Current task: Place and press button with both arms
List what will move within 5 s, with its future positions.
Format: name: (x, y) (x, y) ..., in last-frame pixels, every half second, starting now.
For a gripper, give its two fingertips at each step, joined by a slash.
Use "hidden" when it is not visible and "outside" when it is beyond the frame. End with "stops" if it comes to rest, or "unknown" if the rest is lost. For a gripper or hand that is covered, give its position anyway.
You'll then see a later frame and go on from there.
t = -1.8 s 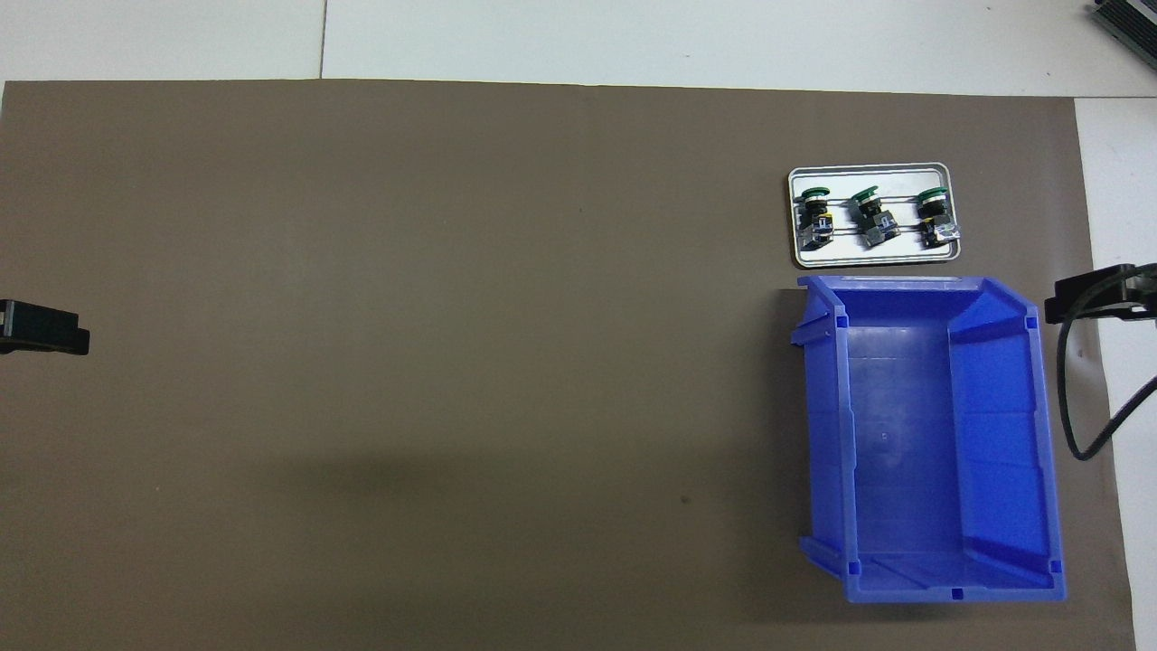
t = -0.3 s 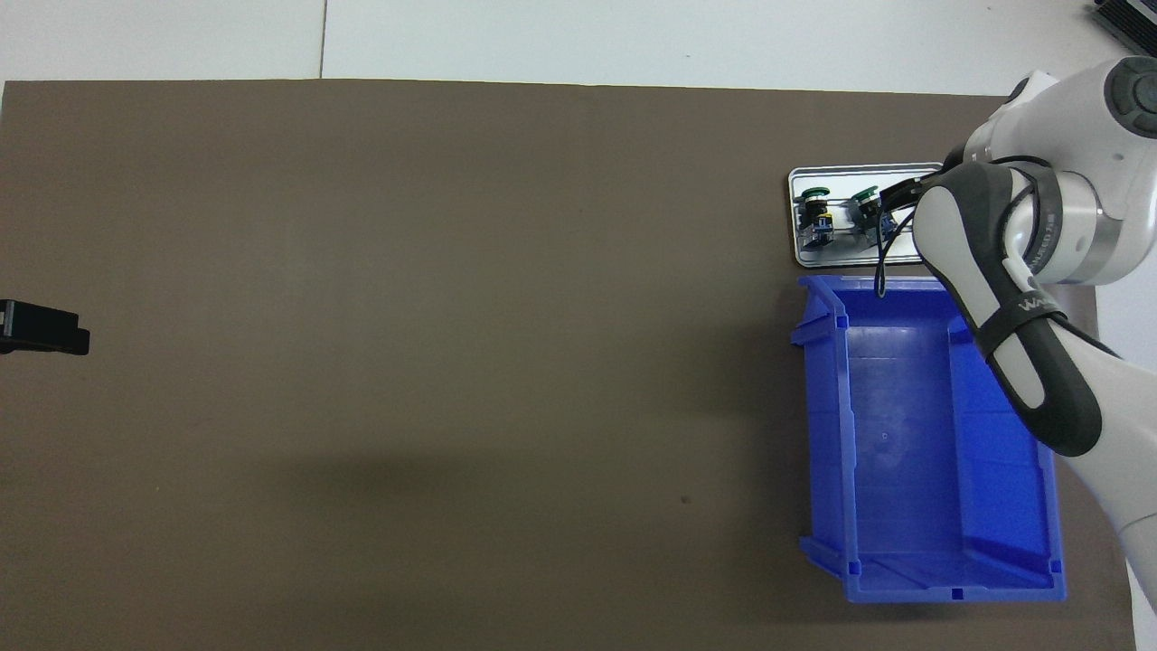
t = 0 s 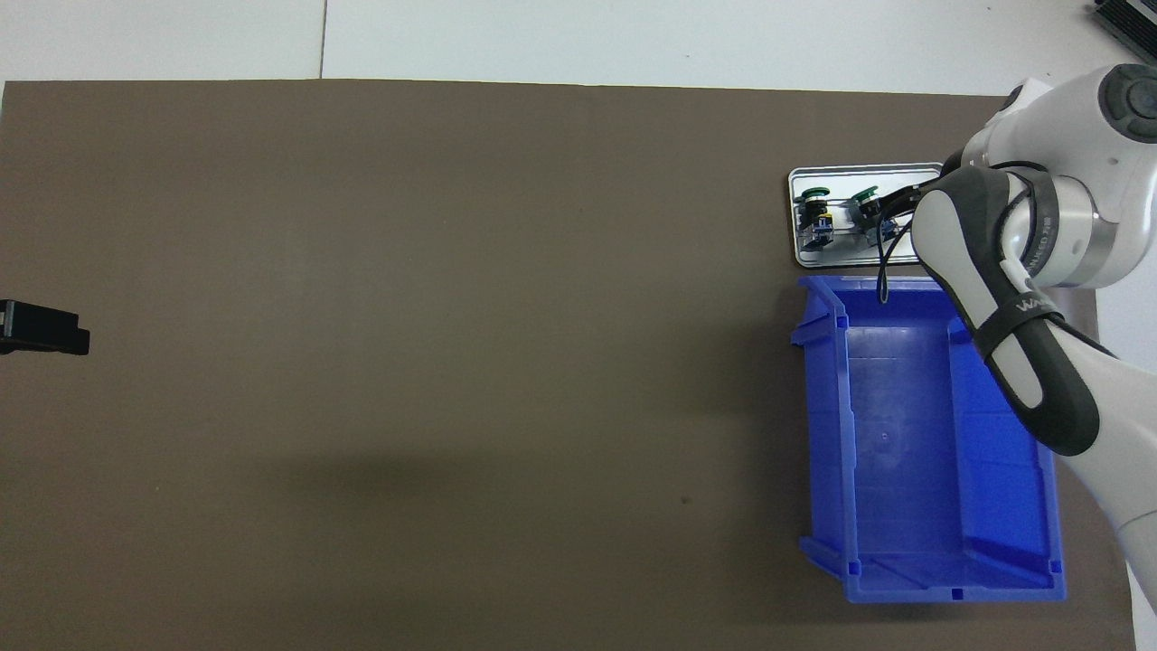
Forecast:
green push button: (873, 217) (873, 217) (873, 217) (882, 204) (897, 183) hidden hidden hidden (477, 337) (466, 344) (463, 344)
robot's right gripper: (940, 205)/(880, 222) (919, 217)/(868, 236) (899, 228)/(859, 244) (893, 223)/(873, 229) (918, 179)/(897, 167) (776, 199)/(766, 175) (604, 270)/(602, 245) (494, 325)/(497, 302) (452, 344)/(455, 321) (447, 353)/(448, 331) (434, 360)/(422, 294)

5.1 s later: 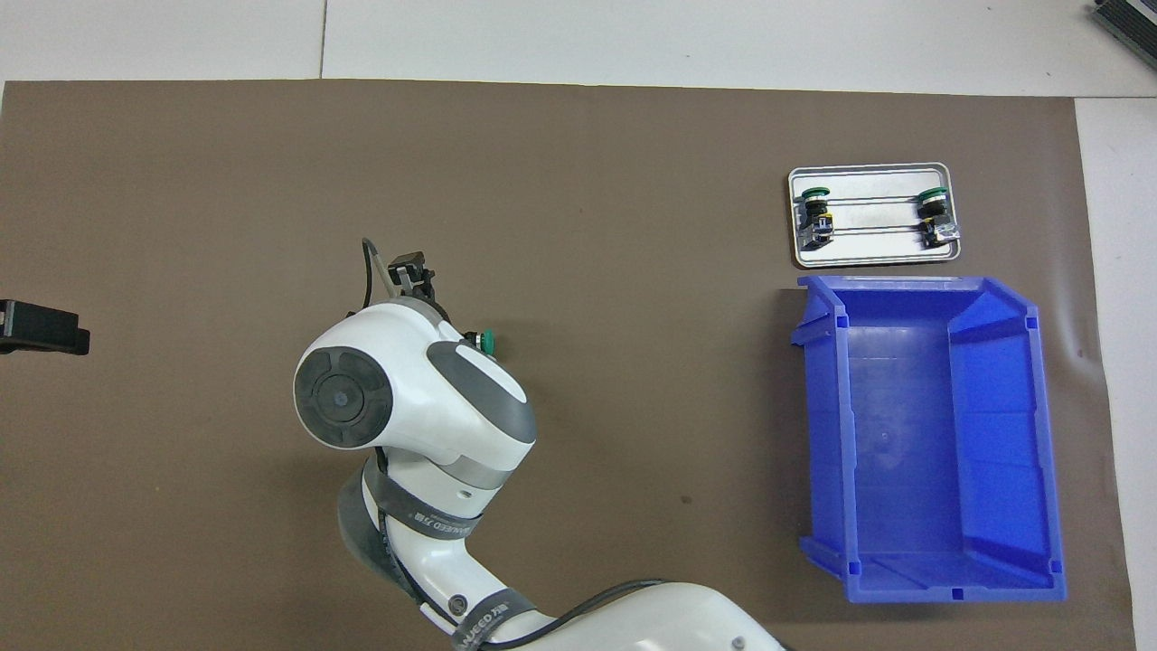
robot's left gripper: (74, 341)/outside (90, 341)/outside (166, 345)/(65, 336) (226, 355)/(154, 296) (354, 387)/(318, 310) (432, 368)/(408, 301) (458, 369)/(444, 306) (482, 384)/(471, 325) (490, 383)/(479, 326) (486, 377)/(479, 338) (478, 357)/(477, 351)
robot's right gripper: (441, 350)/(424, 282) (674, 233)/(624, 167) (932, 188)/(853, 149) (1104, 228)/(1000, 209) (1150, 307)/(1041, 299) (1121, 322)/(1018, 318) (1104, 309)/(1005, 309) (1131, 310)/(1032, 312) stops

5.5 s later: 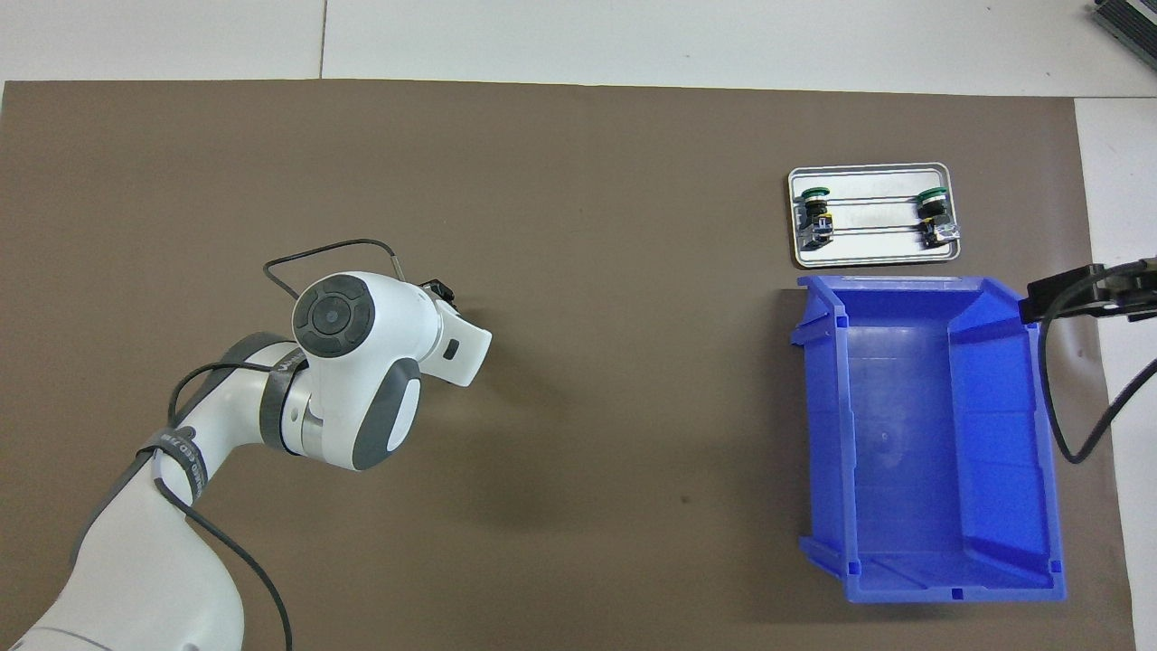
green push button: hidden hidden (441, 329) (434, 329) (425, 333) (414, 340) (409, 346) (403, 355) (390, 361) stops
robot's left gripper: (464, 336)/(462, 330) (468, 332)/(466, 326) (458, 327)/(456, 322) (451, 330)/(449, 325) (450, 335)/(449, 329) (434, 342)/(432, 336) (433, 347)/(431, 341) (426, 356)/(425, 351) (423, 361)/(419, 347) (417, 372)/(407, 338) (416, 379)/(403, 334)

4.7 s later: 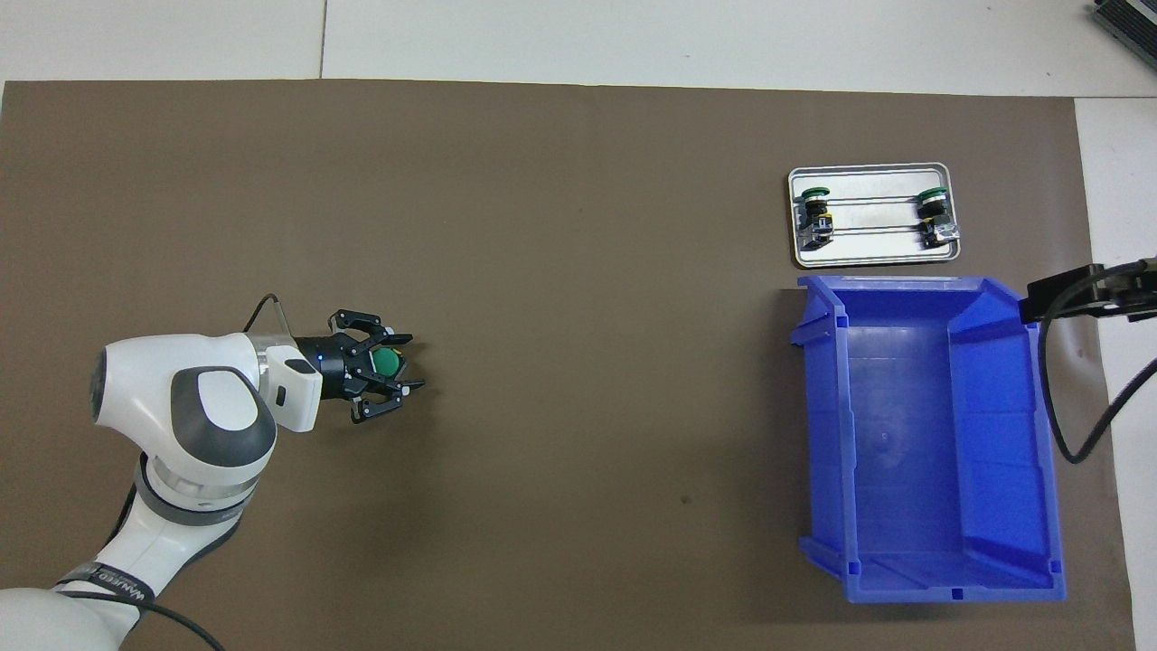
robot's left gripper: (417, 377)/(406, 337) (416, 380)/(402, 332) (412, 376)/(394, 318) (412, 369)/(391, 311) (419, 343)/(391, 286) (440, 301)/(403, 249) (492, 294)/(447, 250) (470, 337)/(414, 295) (342, 368)/(262, 344) (338, 367)/(252, 363) (315, 365)/(286, 364)

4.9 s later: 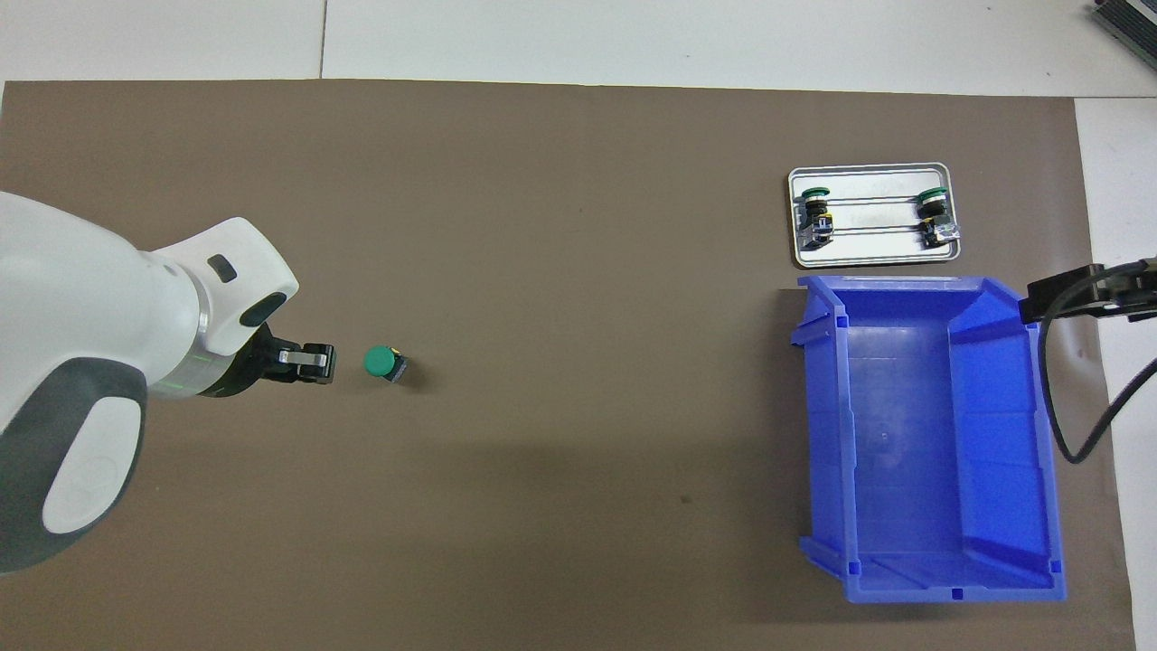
robot's left gripper: (319, 369)/(279, 366) (315, 353)/(314, 353) (338, 332)/(337, 332) (359, 347)/(358, 347) (363, 351)/(362, 351) (365, 352)/(364, 352) (368, 351)/(367, 351) (381, 353)/(381, 353) (379, 355)/(379, 355) (380, 354)/(379, 354) (367, 349)/(367, 349)

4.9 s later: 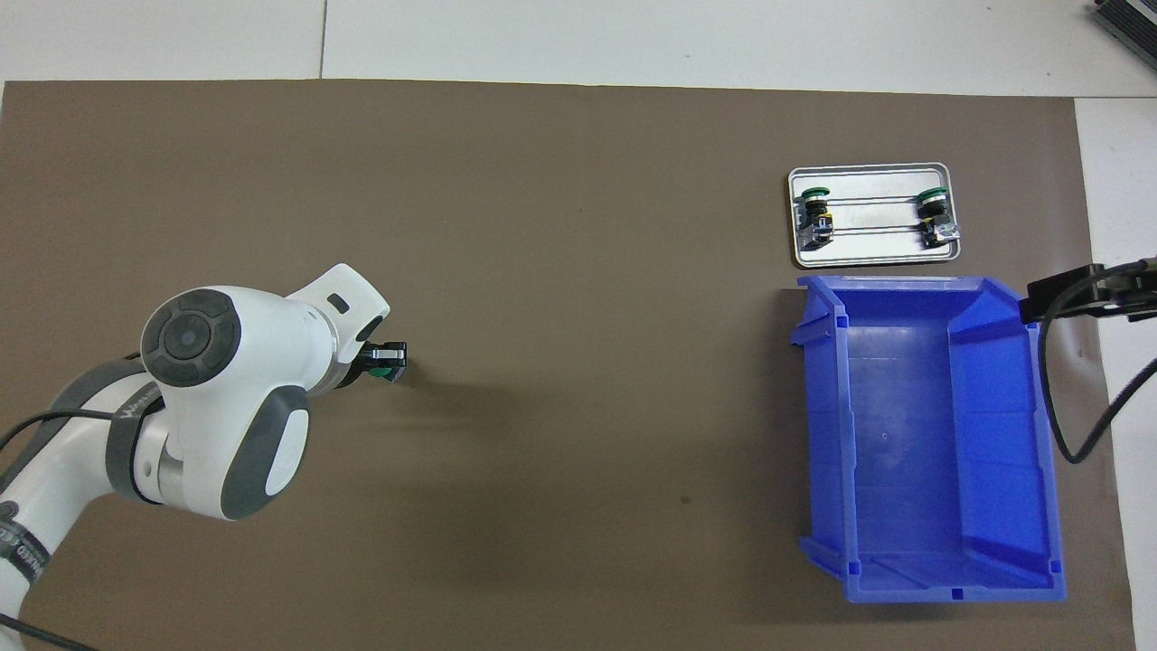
robot's left gripper: (375, 353)/(374, 353) (300, 332)/(299, 332) (147, 336)/(146, 336) (102, 328)/(99, 328) (168, 266)/(96, 266) (190, 280)/(97, 279) (183, 292)/(90, 290) (174, 287)/(79, 285) (164, 255)/(69, 254) (175, 284)/(85, 279) (175, 290)/(84, 286)
robot's right gripper: (1129, 310)/(1030, 312) (1129, 310)/(1030, 312) (1128, 310)/(1029, 312) (964, 275)/(868, 273) (635, 311)/(553, 296) (470, 350)/(397, 334) (416, 368)/(344, 356) (413, 359)/(351, 351) (408, 360)/(361, 355) (403, 359)/(361, 355) (407, 337)/(376, 333)

